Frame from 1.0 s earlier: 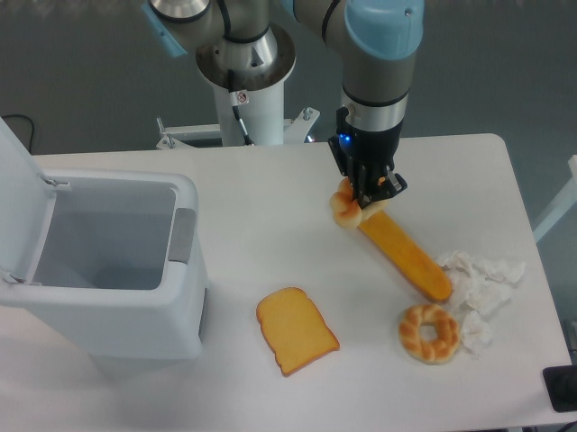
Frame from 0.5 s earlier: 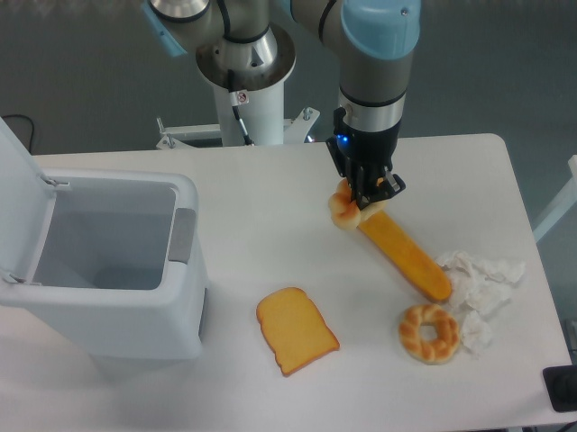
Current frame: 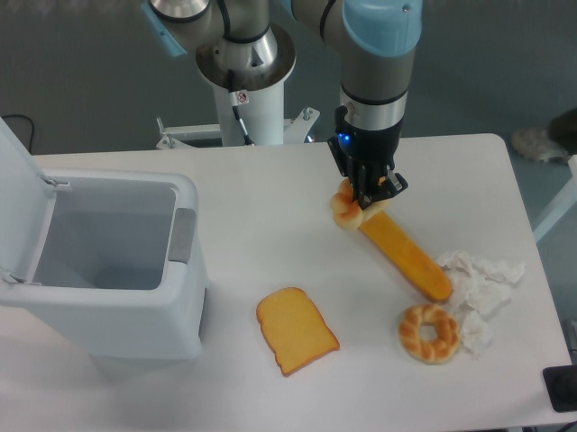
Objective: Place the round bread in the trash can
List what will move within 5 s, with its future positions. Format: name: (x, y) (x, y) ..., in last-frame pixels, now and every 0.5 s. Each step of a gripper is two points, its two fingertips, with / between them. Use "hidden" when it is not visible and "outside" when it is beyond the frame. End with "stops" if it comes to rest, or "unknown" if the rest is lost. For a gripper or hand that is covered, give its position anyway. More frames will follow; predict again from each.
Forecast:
round knotted bread roll: (357, 203) (349, 207) (326, 212) (290, 213) (238, 211) (179, 209) (138, 213) (117, 222) (96, 230) (98, 245) (102, 261)
gripper: (363, 203)/(362, 202) (360, 204)/(359, 203) (334, 209)/(333, 208) (302, 216)/(300, 215) (249, 205)/(247, 204) (187, 210)/(185, 209) (140, 212)/(138, 210) (115, 224)/(107, 218) (109, 234)/(98, 225) (111, 236)/(96, 226) (132, 245)/(81, 208)

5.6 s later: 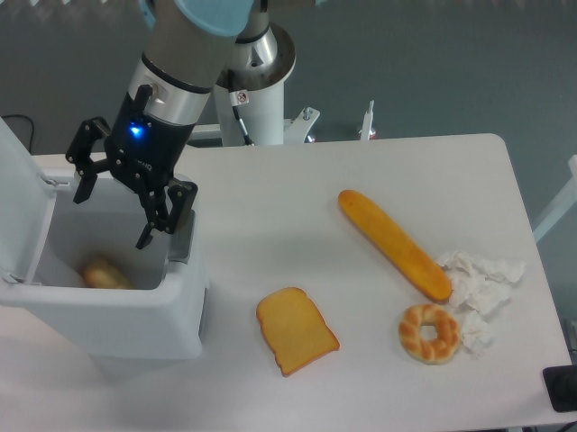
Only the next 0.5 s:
gripper: (138, 243)/(81, 201) (167, 236)/(107, 198)

